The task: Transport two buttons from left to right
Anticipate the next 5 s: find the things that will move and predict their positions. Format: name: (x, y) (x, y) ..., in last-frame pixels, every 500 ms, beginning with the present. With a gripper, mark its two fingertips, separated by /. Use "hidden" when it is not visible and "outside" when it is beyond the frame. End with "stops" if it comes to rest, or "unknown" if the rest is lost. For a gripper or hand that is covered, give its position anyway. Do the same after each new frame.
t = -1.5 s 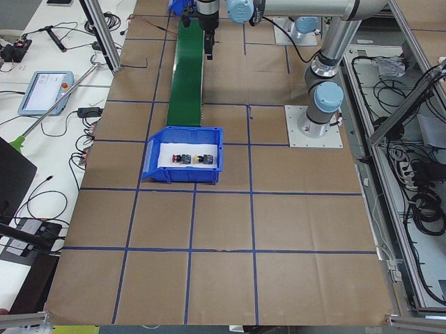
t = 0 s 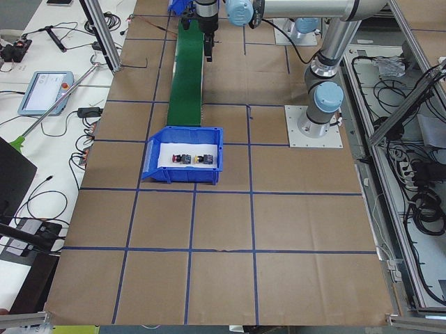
yellow push button: (203, 159) (203, 159) (203, 159) (203, 159) (203, 159) (203, 159) (203, 159) (203, 159) (201, 159) (200, 158) (194, 150)
robot's left gripper: (209, 62)/(211, 48) (200, 86)/(201, 70) (204, 123)/(203, 104) (200, 141)/(200, 122) (198, 152)/(198, 134) (201, 157)/(201, 140) (201, 163)/(202, 145) (203, 166)/(203, 149) (203, 167)/(204, 151) (202, 163)/(202, 156) (193, 159)/(193, 152)

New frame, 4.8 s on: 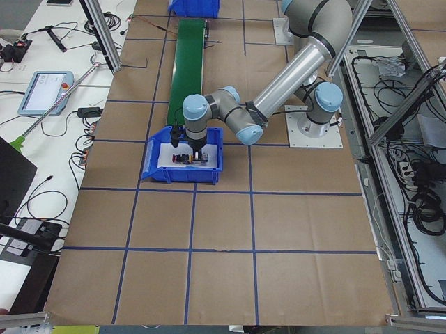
yellow push button: (199, 158) (188, 139) (178, 120) (171, 104) (178, 103) (182, 102) (183, 102) (184, 102) (184, 99) (184, 96) (185, 92)
robot's left gripper: (198, 162)/(198, 155) (186, 152)/(186, 144) (171, 127)/(173, 119) (169, 104)/(171, 97) (179, 101)/(180, 94) (183, 109)/(185, 103) (184, 108)/(185, 102) (179, 107)/(182, 95) (177, 90)/(181, 76) (182, 84)/(186, 70) (182, 105)/(185, 89)

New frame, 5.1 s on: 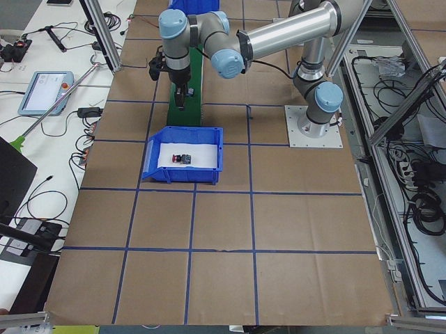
yellow push button: (185, 92) hidden hidden hidden (186, 79) (186, 77) (187, 74) (187, 71) (187, 68) (187, 65) hidden
red push button: (182, 159) (182, 159) (182, 159) (182, 159) (182, 159) (182, 159) (182, 159) (181, 157) (179, 149) (177, 138) (176, 118)
robot's left gripper: (182, 110)/(185, 93) (180, 133)/(184, 115) (174, 149)/(178, 131) (173, 157)/(176, 139) (173, 163)/(176, 146) (176, 166)/(178, 149) (177, 167)/(179, 150) (178, 163)/(179, 155) (174, 159)/(175, 152) (173, 142)/(174, 136) (170, 119)/(171, 113)

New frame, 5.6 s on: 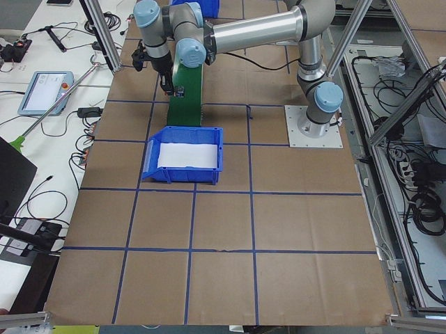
red push button: (175, 91) (180, 94) (184, 101) (184, 104) (184, 105) (183, 106) (184, 103) (184, 99) (184, 96) (185, 92) (185, 89)
robot's left gripper: (171, 94)/(172, 88) (177, 97)/(178, 91) (181, 104)/(181, 99) (180, 111)/(180, 105) (180, 114)/(180, 106) (175, 109)/(176, 94) (179, 96)/(180, 81) (195, 69)/(196, 55) (203, 64)/(204, 51) stops
robot's right gripper: outside outside (214, 2)/outside (211, 6)/outside (209, 10)/(208, 2) (208, 14)/(208, 6) (206, 19)/(206, 11) (204, 22)/(204, 14) (199, 26)/(199, 17) (193, 29)/(194, 21) (188, 33)/(190, 25)

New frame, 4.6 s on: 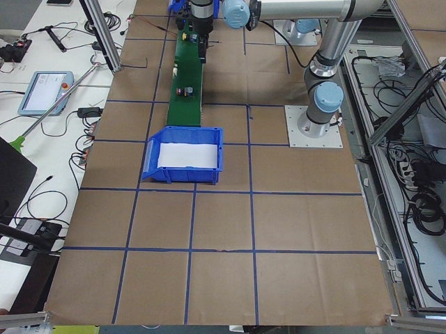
red push button: (185, 91) (185, 88) (185, 85) (186, 82) (186, 79) (186, 76) (186, 73) (187, 70) (187, 67) (187, 64) (187, 61)
robot's right gripper: (191, 31)/(193, 23) (188, 33)/(190, 25) (189, 36)/(192, 28) (193, 37)/(194, 33) (191, 27)/(192, 23) outside outside outside outside (207, 3)/outside (208, 3)/outside

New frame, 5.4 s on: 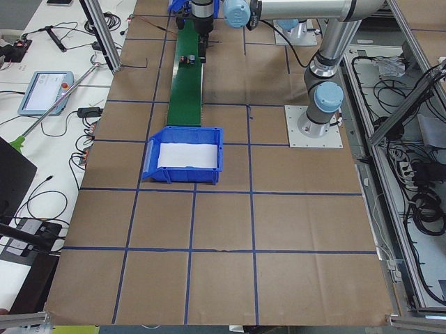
red push button: (187, 59) (187, 56) (188, 53) (188, 50) (188, 48) (189, 45) (189, 43) (189, 40) (189, 38) (189, 35) (190, 33)
robot's right gripper: (209, 4)/outside outside outside outside outside (189, 5)/outside (192, 17)/(194, 8) (191, 24)/(193, 15) (188, 31)/(191, 23) (188, 36)/(191, 28) (190, 38)/(192, 31)

